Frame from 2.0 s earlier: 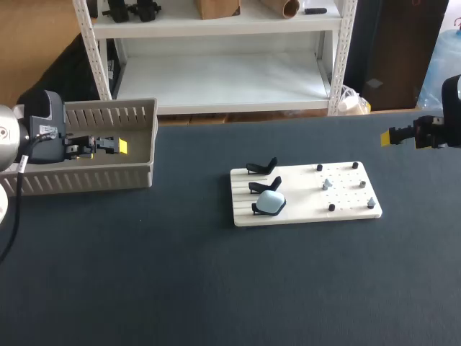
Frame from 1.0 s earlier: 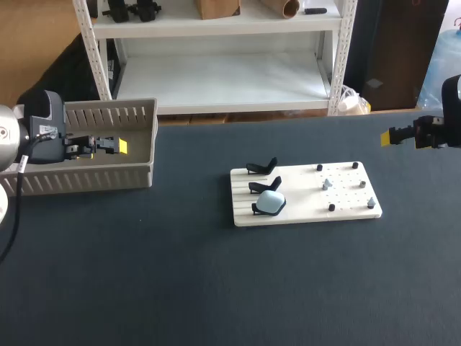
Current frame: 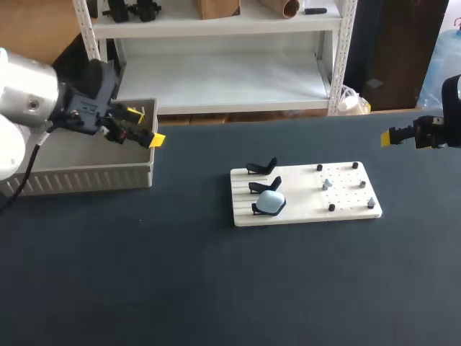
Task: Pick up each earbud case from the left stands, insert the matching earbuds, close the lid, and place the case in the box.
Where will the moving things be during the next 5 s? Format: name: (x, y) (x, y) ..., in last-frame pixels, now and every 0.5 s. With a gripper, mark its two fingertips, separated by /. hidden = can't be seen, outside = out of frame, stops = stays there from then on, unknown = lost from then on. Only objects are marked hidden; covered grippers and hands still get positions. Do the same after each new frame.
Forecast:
robot's left gripper: (140, 120)/(161, 140) (185, 125)/(197, 153) (213, 147)/(223, 176) (224, 173)/(230, 202) (229, 183)/(232, 204) (243, 190)/(245, 206) (250, 191)/(251, 206) (259, 191)/(259, 206) (265, 192)/(265, 206) stops

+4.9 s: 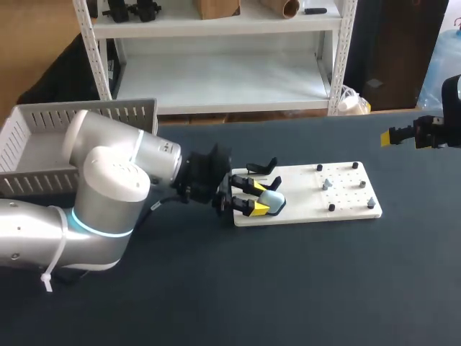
light blue earbud case: (270, 202) (270, 202) (271, 199) (271, 191) (273, 180) (274, 180) (278, 177) (284, 176) (287, 177) (287, 182) (287, 185)
robot's left gripper: (266, 195)/(267, 209) (266, 196)/(267, 209) (268, 199)/(268, 207) (269, 188)/(269, 197) (270, 178)/(270, 187) (270, 178)/(271, 187) (278, 176)/(278, 185) (283, 172)/(283, 181) (287, 175)/(287, 184) (287, 181)/(287, 190) (287, 182)/(287, 191)
robot's right gripper: (385, 142)/(417, 144) (385, 142)/(417, 144) (385, 142)/(417, 144) (385, 141)/(417, 144) (385, 141)/(417, 144) (385, 142)/(417, 144) (385, 141)/(416, 144) (372, 143)/(403, 144) (354, 167)/(383, 162) (341, 189)/(369, 179) (325, 199)/(354, 189)

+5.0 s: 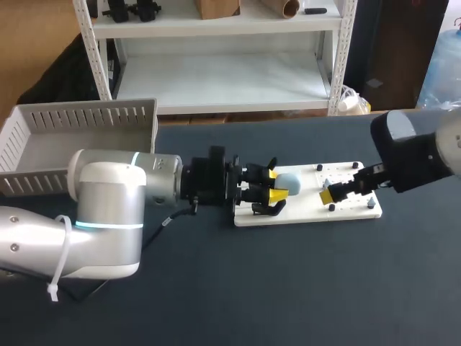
robot's right gripper: (325, 199)/(354, 189) (309, 201)/(340, 191) (298, 199)/(329, 191) (295, 197)/(327, 189) (293, 194)/(325, 187) (293, 193)/(325, 187) (293, 192)/(326, 186) (292, 189)/(325, 183) (289, 164)/(322, 157) (327, 144)/(362, 137) (350, 163)/(386, 149)

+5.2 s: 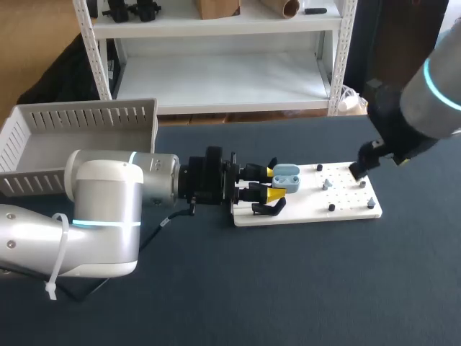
light blue earbud: (371, 202) (371, 202) (371, 202) (371, 202) (371, 202) (371, 202) (371, 201) (373, 198) (374, 195) (357, 187) (329, 184)
robot's right gripper: (358, 177)/(396, 162) (373, 195)/(392, 186) (367, 208)/(384, 198) (365, 209)/(382, 200) (367, 208)/(383, 200) (368, 207)/(382, 200) (370, 206)/(380, 201) (372, 205)/(378, 201) (372, 196)/(380, 192) (356, 186)/(364, 182) (325, 184)/(334, 179)

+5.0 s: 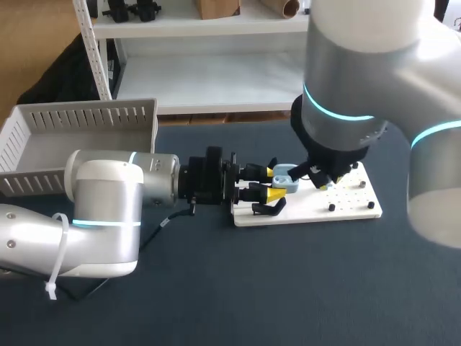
light blue earbud: (329, 184) (318, 181) (306, 178) (297, 175) (291, 173) (288, 172) hidden hidden hidden hidden hidden
robot's right gripper: (325, 184)/(334, 179) (312, 176)/(321, 173) (301, 181)/(311, 182) (298, 175)/(308, 177) (291, 165)/(300, 168) (290, 176)/(299, 178) stops

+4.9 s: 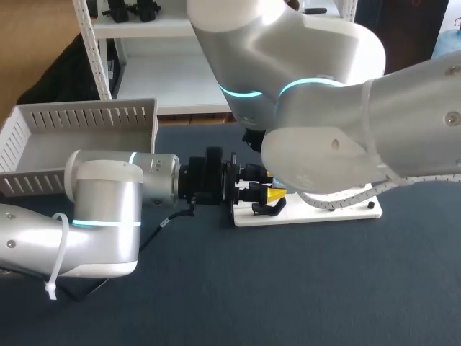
robot's right gripper: (290, 178)/(298, 180) (282, 173)/(302, 179) (307, 153)/(331, 159) (323, 169)/(345, 175) (320, 172)/(338, 181) (321, 177)/(338, 187) (319, 179)/(336, 187) (324, 182)/(338, 188) stops

